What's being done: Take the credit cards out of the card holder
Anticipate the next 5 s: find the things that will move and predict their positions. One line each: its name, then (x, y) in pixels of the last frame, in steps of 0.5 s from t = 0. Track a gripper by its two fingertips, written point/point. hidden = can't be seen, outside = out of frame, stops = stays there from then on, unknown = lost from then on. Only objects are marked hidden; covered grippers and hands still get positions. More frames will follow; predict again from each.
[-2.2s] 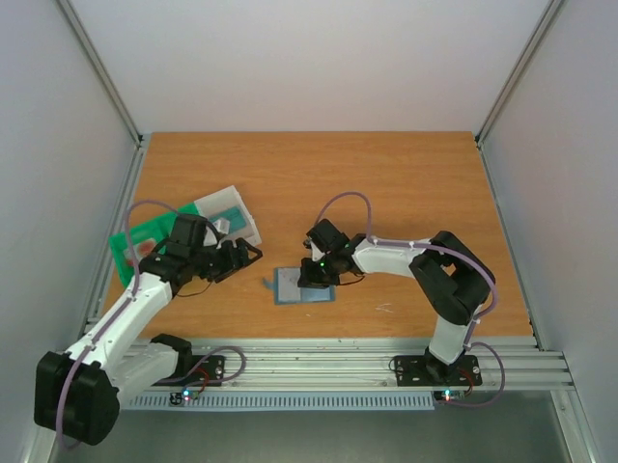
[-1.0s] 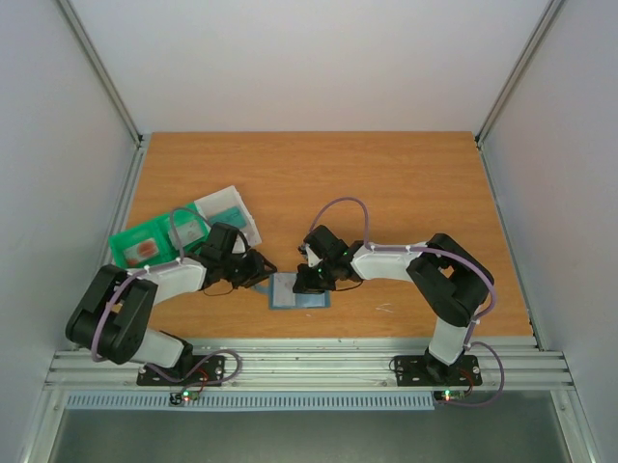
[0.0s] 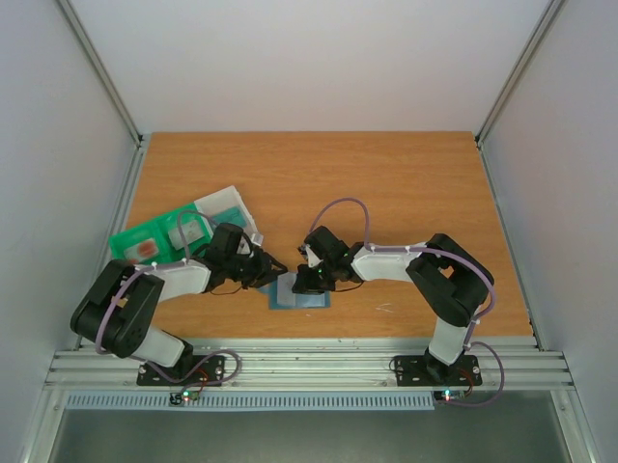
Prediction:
white credit card: (286, 289) (289, 288) (298, 288) (305, 288) (307, 288) (306, 288) (297, 285) (289, 273) (297, 267) (303, 269) (305, 267)
robot's left gripper: (285, 275)/(290, 271) (287, 276)/(292, 272) (306, 278)/(312, 274) (305, 278)/(311, 276) (296, 282)/(303, 280) (302, 284)/(302, 284) (297, 277)/(297, 277) (287, 265)/(287, 265) (299, 264)/(299, 264) (304, 269)/(304, 269) (305, 268)/(305, 268)
robot's right gripper: (294, 292)/(295, 291) (295, 288)/(297, 287) (312, 282)/(314, 281) (319, 280)/(321, 279) (313, 288)/(315, 288) (313, 289)/(314, 289) (314, 287)/(315, 287) (321, 272)/(325, 273) (317, 252)/(323, 254) (314, 252)/(320, 255) (311, 254)/(319, 258)

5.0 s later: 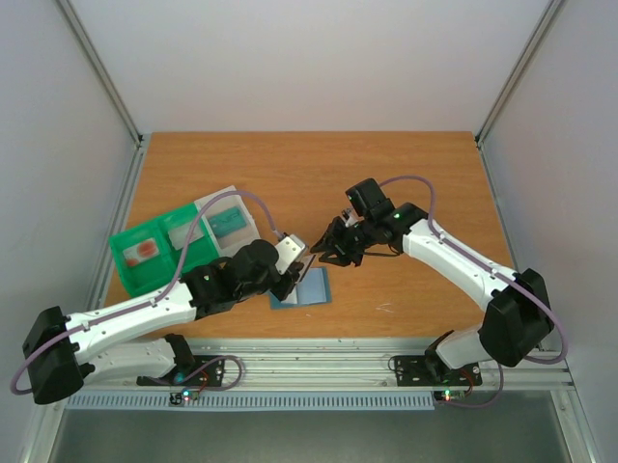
white credit card: (305, 267) (307, 266) (310, 270) (317, 270) (318, 252) (319, 237) (320, 231) (313, 235) (278, 233) (230, 229) (185, 232)
robot's left gripper: (305, 267)/(305, 267) (306, 266)/(306, 266) (299, 260)/(309, 271) (276, 241)/(299, 253) (286, 242)/(301, 242) (302, 236)/(305, 234) (303, 240)/(303, 240) (298, 241)/(298, 241) (277, 238)/(277, 238) (224, 231)/(224, 231) (182, 232)/(182, 232)
robot's right gripper: (311, 254)/(319, 258) (308, 254)/(315, 258) (313, 263)/(313, 263) (328, 262)/(328, 262) (330, 244)/(330, 244) (336, 234)/(336, 234) (336, 228)/(336, 228) (335, 240)/(344, 238) (346, 260)/(371, 250) (344, 267)/(370, 255) (339, 270)/(364, 258)

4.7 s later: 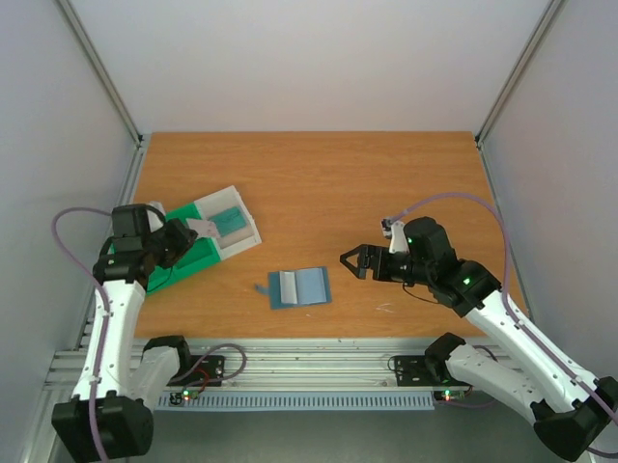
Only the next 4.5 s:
white credit card: (201, 229) (184, 232) (184, 231) (185, 231) (185, 232) (185, 233) (184, 234) (183, 234) hidden hidden
robot's left gripper: (198, 232)/(198, 232) (177, 232)/(177, 232) (178, 225)/(178, 225) (182, 224)/(182, 224) (183, 226)/(183, 226) (182, 232)/(185, 228) (171, 235)/(184, 221) (161, 225)/(184, 202) (190, 225)/(212, 209) (234, 243)/(254, 243)
robot's right gripper: (341, 268)/(367, 256) (337, 270)/(362, 258) (333, 267)/(357, 256) (332, 267)/(356, 256) (331, 268)/(355, 257) (332, 269)/(356, 258) (331, 269)/(356, 258) (337, 263)/(364, 253) (348, 244)/(381, 234) (350, 240)/(383, 231)

